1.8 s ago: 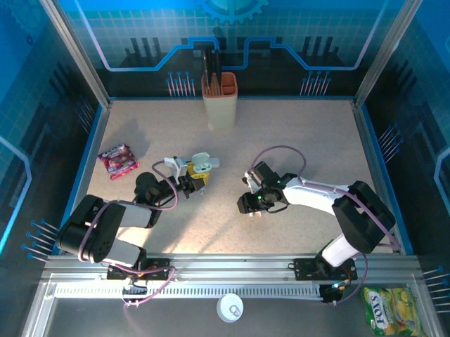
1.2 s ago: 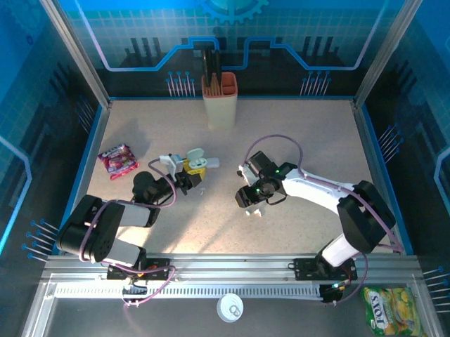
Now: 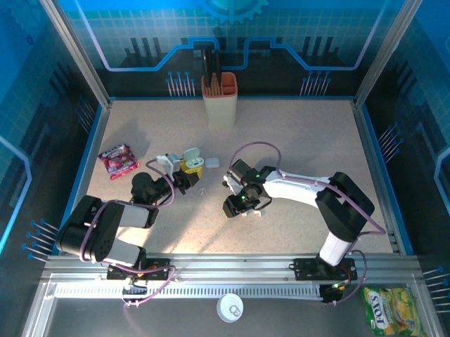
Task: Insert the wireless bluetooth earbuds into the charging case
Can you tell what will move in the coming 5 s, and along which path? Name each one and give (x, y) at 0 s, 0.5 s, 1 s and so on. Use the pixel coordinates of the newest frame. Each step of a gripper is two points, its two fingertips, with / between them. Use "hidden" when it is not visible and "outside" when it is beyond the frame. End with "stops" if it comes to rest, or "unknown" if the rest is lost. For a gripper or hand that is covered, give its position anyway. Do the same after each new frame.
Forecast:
mint green charging case: (193, 159) (193, 159) (193, 159) (193, 160) (196, 161) (216, 171) (231, 175) stops
mint green earbud: (245, 213) hidden hidden (243, 213) hidden hidden hidden hidden hidden hidden (238, 175)
robot's left gripper: (196, 161)/(201, 167) (196, 161)/(201, 167) (196, 162)/(201, 167) (196, 162)/(201, 167) (198, 163)/(203, 169) (218, 173)/(223, 180) (232, 174)/(237, 182) (235, 171)/(239, 180) stops
robot's right gripper: (229, 213)/(238, 209) (246, 212)/(255, 213) (240, 211)/(247, 214) (241, 209)/(246, 211) (243, 210)/(247, 211) (250, 187)/(254, 187) (238, 166)/(243, 166) (234, 171)/(238, 170) (230, 175)/(236, 174) (237, 166)/(245, 164) (239, 163)/(245, 162)

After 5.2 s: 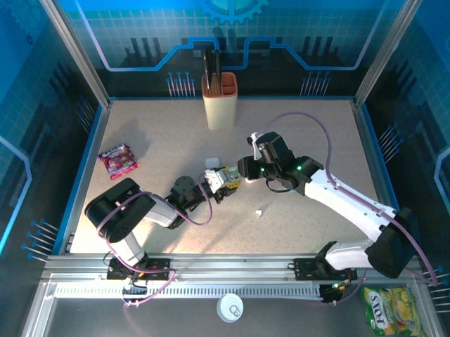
mint green charging case: (233, 173) (233, 172) (234, 171) (236, 171) (252, 176) (267, 183) (272, 186) (272, 186) (272, 186) hidden hidden
robot's left gripper: (235, 172)/(240, 180) (234, 168)/(239, 175) (237, 169)/(242, 176) (238, 168)/(242, 176) (226, 167)/(240, 189) (214, 164)/(233, 180) (195, 150)/(216, 158) (198, 148)/(215, 163) (205, 149)/(211, 169) (211, 149)/(214, 167) (211, 158)/(213, 171)
robot's right gripper: (241, 165)/(247, 164) (245, 167)/(257, 168) (236, 171)/(241, 174) (236, 170)/(238, 172) (255, 172)/(258, 173) (269, 182)/(273, 184) (268, 175)/(283, 176) (262, 176)/(278, 174) (264, 178)/(279, 177) stops

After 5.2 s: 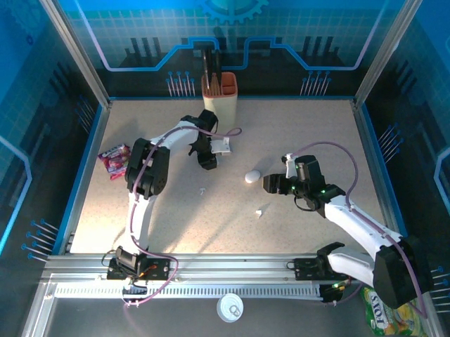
white rectangular charging case: hidden (214, 164) (240, 173) (246, 178) (246, 178) (253, 178) (251, 180) (246, 182) (244, 184) (243, 185) (240, 187)
robot's left gripper: (211, 159)/(212, 168) (212, 161)/(215, 170) (238, 172)/(239, 184) (246, 177)/(247, 189) (246, 169)/(248, 194) (238, 174)/(245, 198) (245, 182)/(246, 197) (245, 184)/(244, 195) (245, 185)/(245, 192) (244, 187)/(244, 192) (241, 191)/(241, 196)
robot's right gripper: (265, 180)/(280, 179) (261, 178)/(274, 179) (250, 175)/(259, 178) (246, 177)/(251, 179) (249, 175)/(251, 175) (260, 173)/(261, 171) (257, 178)/(257, 174) (251, 181)/(251, 177) (249, 182)/(249, 179) (244, 177)/(249, 167) (251, 168)/(261, 158)

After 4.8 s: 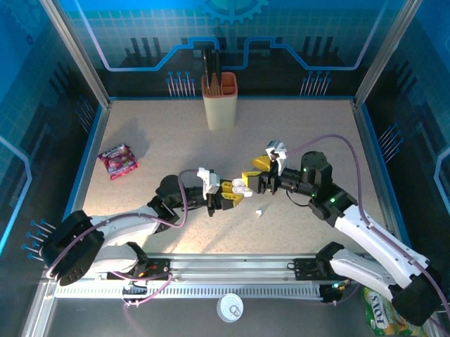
white rectangular charging case: (242, 187) (238, 185) (227, 180) (224, 180) (225, 182) (226, 183) (227, 184) (227, 184) (228, 184) (229, 184) (229, 187)
white earbud: (259, 213) (259, 213) (259, 213) hidden hidden hidden hidden hidden hidden hidden (250, 197)
robot's left gripper: (243, 191)/(243, 196) (237, 189)/(238, 194) (223, 181)/(225, 185) (224, 184)/(226, 188) (225, 186)/(226, 190) (225, 187)/(227, 191) (226, 189)/(228, 193) (227, 188)/(228, 192) (227, 188)/(229, 192) (228, 187)/(229, 191) (228, 192)/(230, 196)
robot's right gripper: (244, 174)/(252, 163) (267, 168)/(279, 165) (261, 199)/(272, 198) (259, 211)/(267, 210) (259, 212)/(264, 211) (258, 211)/(262, 211) (257, 206)/(261, 206) (258, 212)/(265, 211) (257, 211)/(264, 210) (259, 208)/(262, 207) (253, 188)/(256, 185)

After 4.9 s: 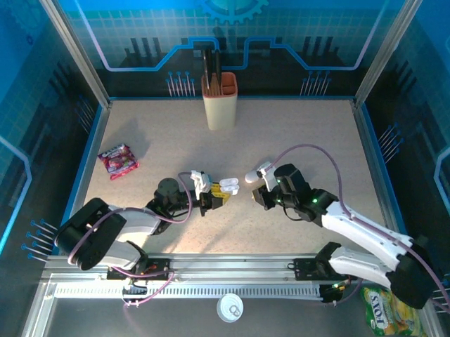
white rectangular charging case: (229, 186) (230, 193) (231, 197) (231, 195) (228, 189) (202, 168) (183, 155) (179, 153) (179, 154) (177, 154) (172, 153)
white earbud: (252, 197) (239, 198) (231, 198) (232, 199) (231, 191) (207, 168) (188, 154) (184, 153) (184, 153) (182, 153) (177, 152)
robot's left gripper: (228, 190)/(229, 194) (230, 199)/(230, 203) (229, 200)/(229, 204) (229, 200)/(230, 204) (229, 196)/(229, 200) (204, 173)/(206, 177) (181, 158)/(184, 160) (180, 159)/(183, 161) (180, 159)/(183, 161) (181, 160)/(184, 162) (172, 157)/(175, 159)
robot's right gripper: (255, 191)/(257, 189) (242, 188)/(244, 184) (237, 191)/(238, 187) (236, 196)/(238, 191) (238, 199)/(242, 185) (240, 180)/(250, 175) (205, 190)/(213, 188) (200, 192)/(205, 192) (204, 192)/(207, 192) (210, 193)/(218, 192) (196, 184)/(208, 181)

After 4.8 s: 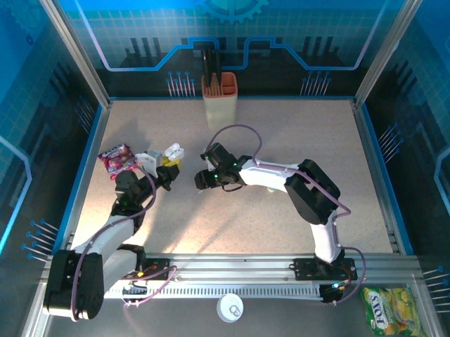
white earbud: (202, 190) hidden hidden hidden hidden hidden hidden hidden (247, 217) hidden hidden
robot's right gripper: (199, 183)/(210, 181) (197, 188)/(208, 183) (205, 194)/(216, 187) (201, 189)/(213, 183) (201, 188)/(208, 185) (204, 188)/(207, 187) (216, 190)/(218, 189) (241, 213)/(244, 211) (241, 213)/(253, 207) (241, 215)/(248, 212) (242, 215)/(246, 213)

